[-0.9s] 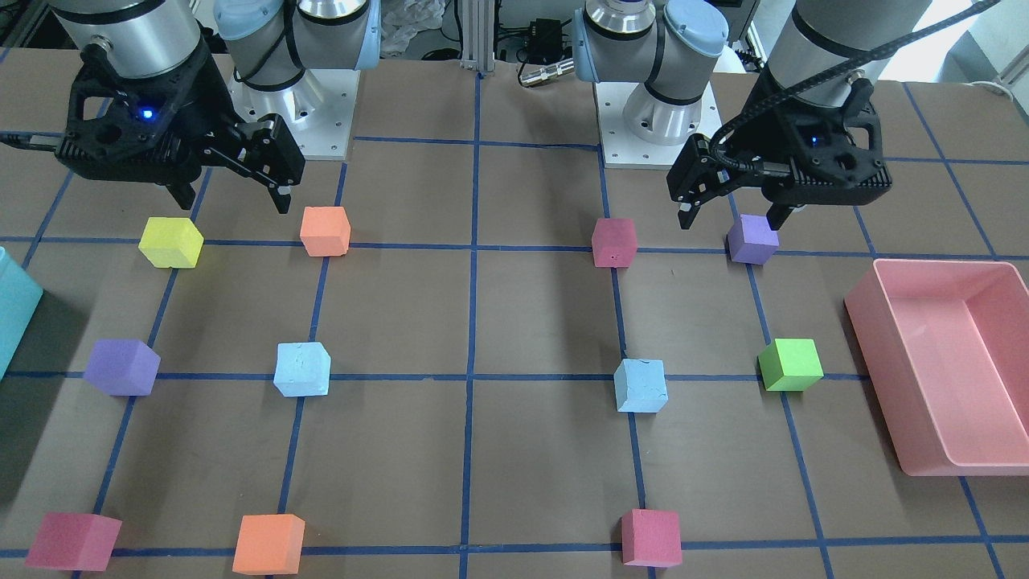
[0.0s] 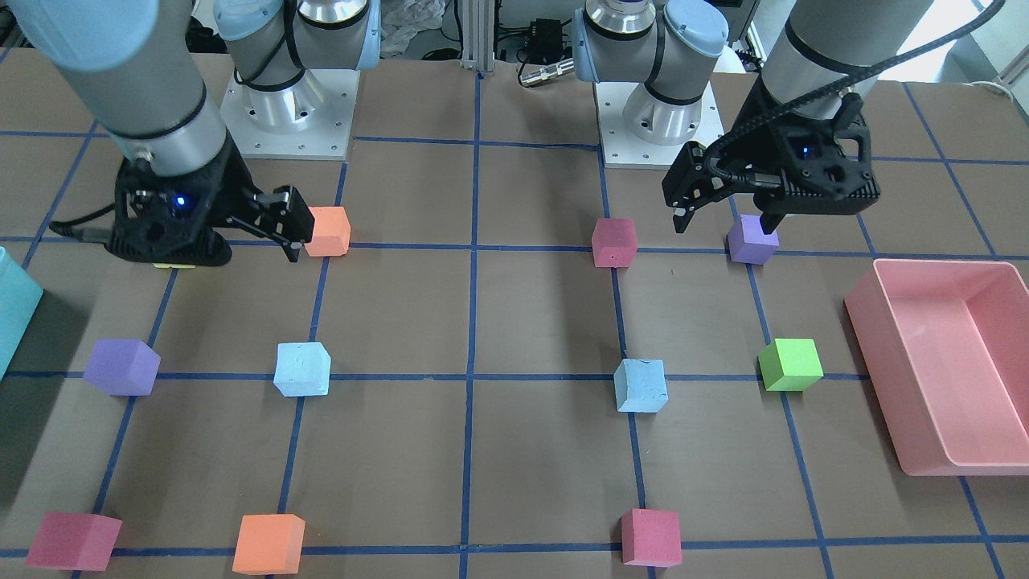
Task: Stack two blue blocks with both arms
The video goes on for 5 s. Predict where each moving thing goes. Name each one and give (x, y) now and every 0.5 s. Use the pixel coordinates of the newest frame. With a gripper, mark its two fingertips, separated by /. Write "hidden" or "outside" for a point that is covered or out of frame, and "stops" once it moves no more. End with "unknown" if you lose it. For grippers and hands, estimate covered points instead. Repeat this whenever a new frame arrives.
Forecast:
light blue block: (302, 368) (302, 368) (302, 368) (312, 365) (376, 339) (430, 283) (469, 241) (474, 234) stops
light blue block: (640, 386) (640, 386) (640, 386) (640, 386) (640, 386) (640, 386) (641, 384) (645, 375) (621, 344) (577, 295) (533, 247)
robot's left gripper: (759, 229)/(680, 228) (729, 278)/(658, 278) (696, 334)/(633, 334) (682, 372)/(623, 372) (674, 377)/(618, 378) (671, 379)/(618, 380) (661, 382)/(629, 383) (663, 375)/(633, 375) (666, 345)/(635, 345) (635, 296)/(604, 295) (550, 235)/(519, 234)
robot's right gripper: (293, 257)/(212, 253) (317, 351)/(248, 355) (329, 371)/(267, 379) (324, 367)/(289, 372) (390, 338)/(357, 340) (464, 278)/(434, 277) (486, 228)/(458, 227) (487, 226)/(459, 225) (500, 225)/(447, 224) (466, 211)/(399, 210) (363, 199)/(280, 203)

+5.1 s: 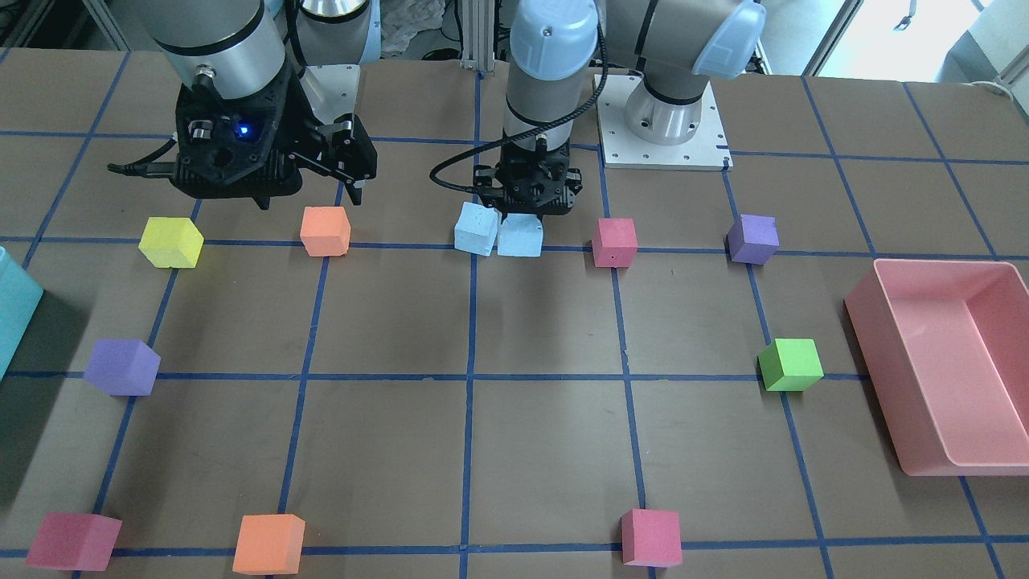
light blue block: (521, 233) (503, 221) (486, 208) (476, 201) stops
robot's left gripper: (531, 221)/(501, 220) (491, 203)/(464, 202) (490, 201)/(463, 200) (498, 198)/(455, 197) (509, 205)/(451, 199) (644, 267)/(576, 260) (747, 249)/(672, 242) (758, 231)/(679, 228) stops
robot's right gripper: (354, 198)/(270, 202) (339, 202)/(252, 205) stops

